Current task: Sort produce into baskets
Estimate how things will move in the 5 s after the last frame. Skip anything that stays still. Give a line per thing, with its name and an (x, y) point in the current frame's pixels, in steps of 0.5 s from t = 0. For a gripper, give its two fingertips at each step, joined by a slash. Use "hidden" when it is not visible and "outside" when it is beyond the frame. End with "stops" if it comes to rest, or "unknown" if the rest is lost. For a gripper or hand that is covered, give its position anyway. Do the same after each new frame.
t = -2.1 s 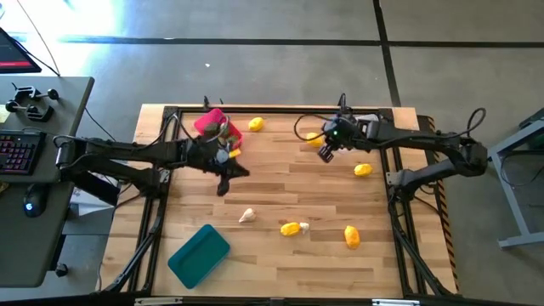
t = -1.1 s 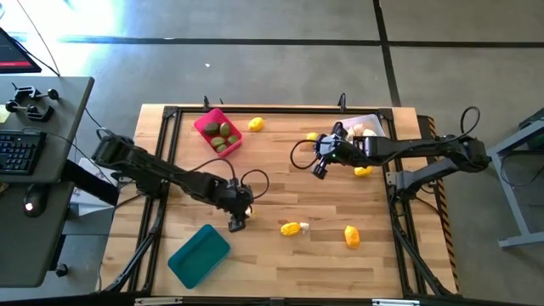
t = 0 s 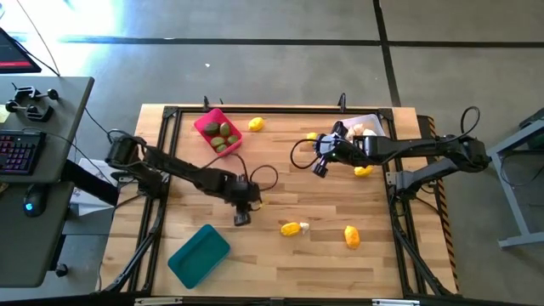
white garlic bulb: hidden (269, 180) (277, 161) (281, 163) (284, 165) (286, 166) (287, 167) (297, 158) (313, 142) (326, 129) hidden
robot's left gripper: (252, 203)/(252, 208) (274, 180)/(274, 184) (282, 159)/(282, 163) (286, 161)/(285, 166) (291, 164)/(290, 169) (291, 163)/(290, 168) (291, 163)/(290, 168) (291, 161)/(290, 168) (286, 143)/(285, 154) (283, 147)/(282, 157) (283, 149)/(282, 159)
robot's right gripper: (315, 147)/(315, 146) (302, 161)/(302, 161) (292, 175)/(292, 167) (287, 178)/(287, 168) (284, 177)/(285, 169) (285, 175)/(288, 164) (285, 173)/(286, 165) (285, 172)/(285, 171) (291, 165)/(291, 164) (338, 132)/(338, 131) (347, 131)/(347, 131)

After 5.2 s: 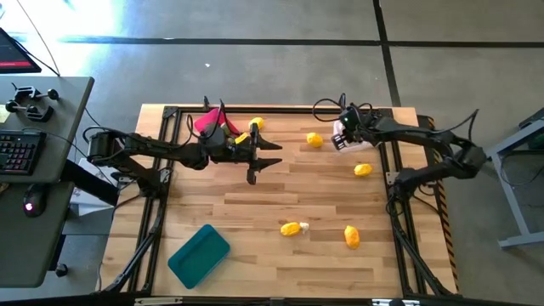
small white garlic bulb: (304, 227) (304, 227) (304, 227) (304, 227) (305, 226) (306, 224) (305, 194) (312, 151) hidden hidden hidden
robot's left gripper: (283, 149)/(282, 159) (283, 151)/(283, 161) (286, 166)/(286, 167) (286, 164)/(286, 164) (286, 164)/(286, 164) (286, 164)/(286, 164) (286, 163)/(286, 163) (286, 152)/(286, 153) (281, 136)/(281, 136) (274, 121)/(274, 122) (274, 124)/(274, 124)
robot's right gripper: (347, 133)/(348, 133) (346, 127)/(354, 124) (328, 153)/(329, 153) (313, 208)/(315, 200) (305, 229)/(306, 218) (304, 227)/(305, 220) (302, 201)/(303, 196) (304, 149)/(306, 145) (337, 129)/(341, 128) (351, 127)/(355, 126) (352, 130)/(358, 128)

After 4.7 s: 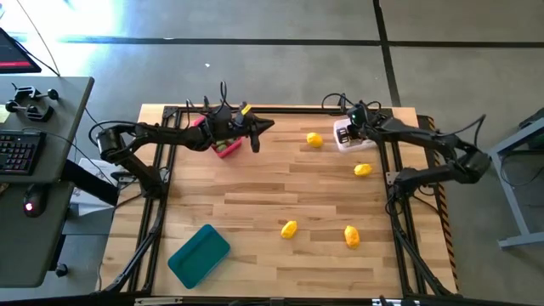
yellow lemon: (314, 139) (314, 139) (314, 139) (314, 139) (308, 139) (301, 139) (285, 148) (280, 157) (276, 162) (272, 164) (253, 184)
robot's left gripper: (274, 122)/(274, 122) (274, 126)/(274, 127) (275, 132)/(275, 132) (269, 135)/(269, 135) (269, 136)/(269, 136) (269, 137)/(269, 137) (273, 146)/(274, 151) (275, 147)/(278, 160) (277, 158)/(278, 172) (277, 160)/(277, 168) (258, 173)/(257, 181)
robot's right gripper: (351, 130)/(355, 129) (352, 127)/(361, 124) (322, 130)/(328, 122) (314, 143)/(320, 133) (314, 146)/(319, 136) (306, 147)/(308, 141) (285, 155)/(285, 148) (281, 164)/(281, 157) (279, 169)/(279, 161) (279, 170)/(280, 159) (284, 171)/(285, 157)

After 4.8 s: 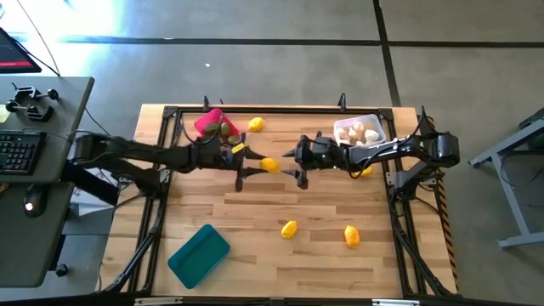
yellow lemon: (269, 165) (228, 212) hidden hidden hidden (218, 250) stops
robot's left gripper: (269, 161)/(269, 169) (235, 205)/(233, 213) (208, 238)/(206, 246) (216, 237)/(213, 245) (215, 232)/(212, 244) (212, 230)/(209, 240) (236, 212)/(236, 213) (259, 172)/(259, 172) (261, 159)/(261, 159) (262, 159)/(262, 160) (258, 156)/(258, 156)
robot's right gripper: (282, 169)/(283, 156) (284, 170)/(286, 157) (284, 169)/(285, 157) (284, 170)/(285, 157) (285, 169)/(286, 157) (285, 169)/(287, 157) (289, 162)/(289, 162) (329, 175)/(329, 174) (354, 181)/(356, 168) (359, 177)/(359, 164) (356, 174)/(356, 168)

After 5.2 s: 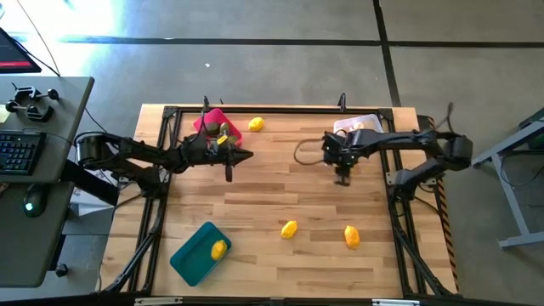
yellow lemon: hidden (285, 149) (276, 149) (275, 153) (275, 157) (262, 168) (228, 210) (201, 248) hidden hidden (202, 241)
robot's left gripper: (254, 154)/(254, 154) (254, 157)/(254, 157) (262, 154)/(263, 162) (274, 153)/(274, 166) (279, 158)/(279, 169) (271, 164)/(269, 171) (229, 208)/(226, 215) (199, 245)/(197, 252) (184, 259)/(181, 267) (187, 253)/(183, 265) (189, 245)/(187, 254)
robot's right gripper: (339, 172)/(340, 167) (282, 152)/(283, 146) (274, 151)/(275, 145) (273, 157)/(273, 150) (273, 159)/(273, 152) (275, 157)/(278, 140) (279, 158)/(282, 140) stops

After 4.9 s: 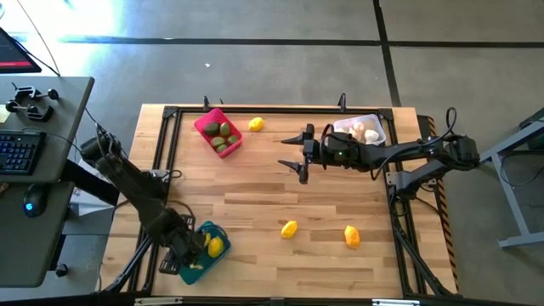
orange-yellow lemon: (352, 236) (352, 236) (352, 236) (352, 236) (351, 238) (349, 239) (336, 232) (295, 194) (280, 168) (274, 153) (273, 156)
robot's left gripper: (186, 247)/(182, 259) (221, 215)/(221, 215) (257, 195)/(257, 195) (268, 180)/(268, 180) (268, 178)/(268, 178) (268, 179)/(268, 179) (268, 178)/(268, 178) (258, 175)/(258, 175) (264, 169)/(263, 176) (269, 158)/(268, 174) (267, 157)/(267, 172)
robot's right gripper: (279, 160)/(282, 143) (284, 161)/(286, 150) (307, 200)/(308, 198) (341, 230)/(354, 223) (345, 235)/(359, 228) (342, 239)/(353, 231) (333, 234)/(337, 229) (289, 196)/(291, 190) (273, 165)/(275, 158) (274, 155)/(276, 147) (274, 158)/(276, 150)

